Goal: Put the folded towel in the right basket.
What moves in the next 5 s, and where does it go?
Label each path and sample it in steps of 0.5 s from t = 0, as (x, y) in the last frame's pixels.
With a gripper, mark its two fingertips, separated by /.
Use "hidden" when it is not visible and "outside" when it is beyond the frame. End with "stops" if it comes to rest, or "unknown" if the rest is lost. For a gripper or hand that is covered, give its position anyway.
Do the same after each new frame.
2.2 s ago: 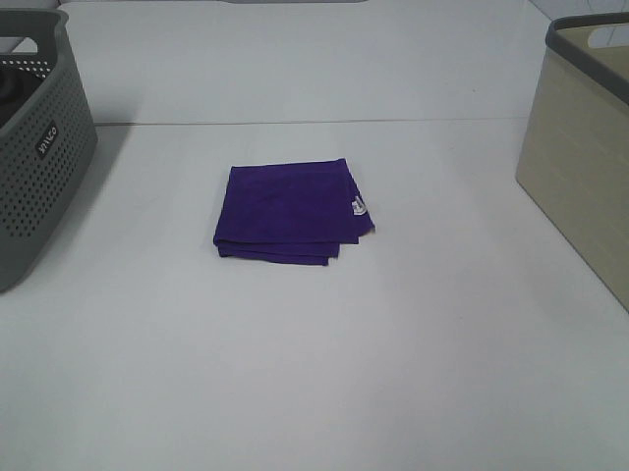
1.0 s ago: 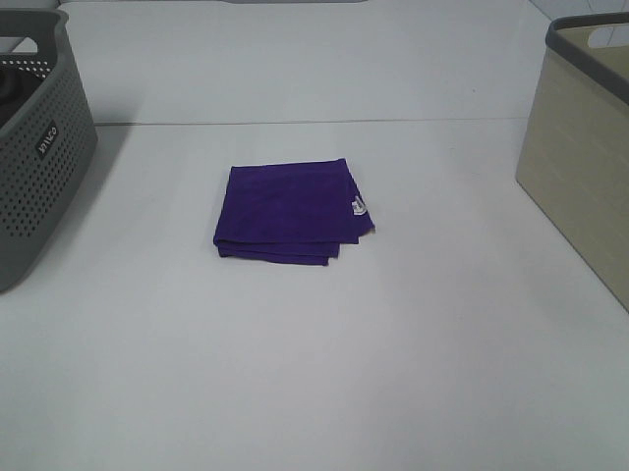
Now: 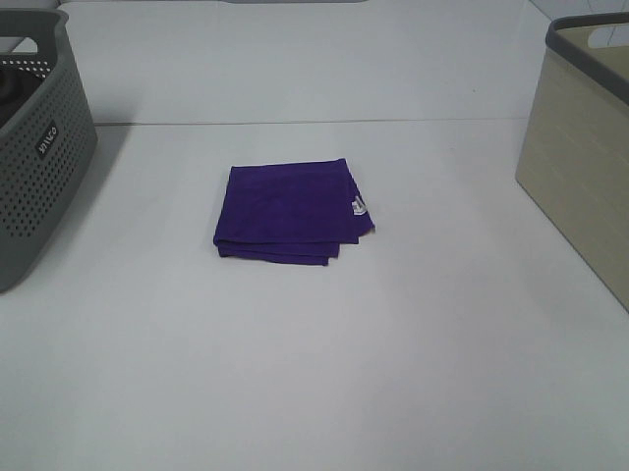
folded purple towel: (290, 211) (290, 211) (290, 211) (290, 211) (290, 211) (290, 211) (290, 211) (290, 211) (290, 211) (236, 218) (265, 129)
black robot gripper: outside outside outside outside outside (342, 112)/(416, 138) (330, 135)/(400, 157) (315, 163)/(380, 180) (301, 191)/(361, 203) (253, 205)/(286, 204) (247, 204)/(259, 200)

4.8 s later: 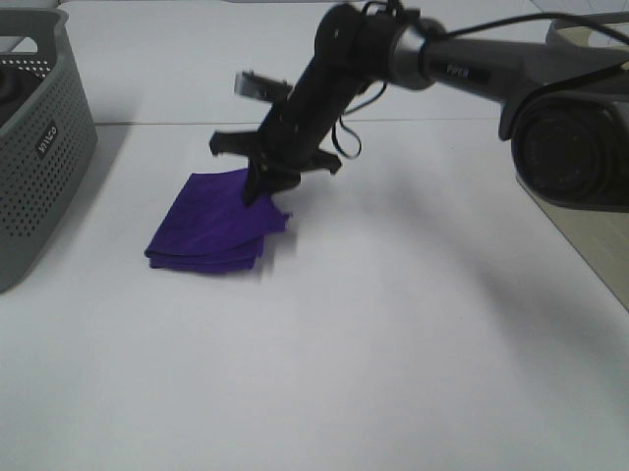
folded purple towel: (214, 221) (332, 6) hidden hidden hidden hidden hidden hidden hidden hidden hidden
black robot gripper: (247, 204)/(259, 200) outside outside outside outside (478, 8)/(576, 2) outside outside outside outside outside

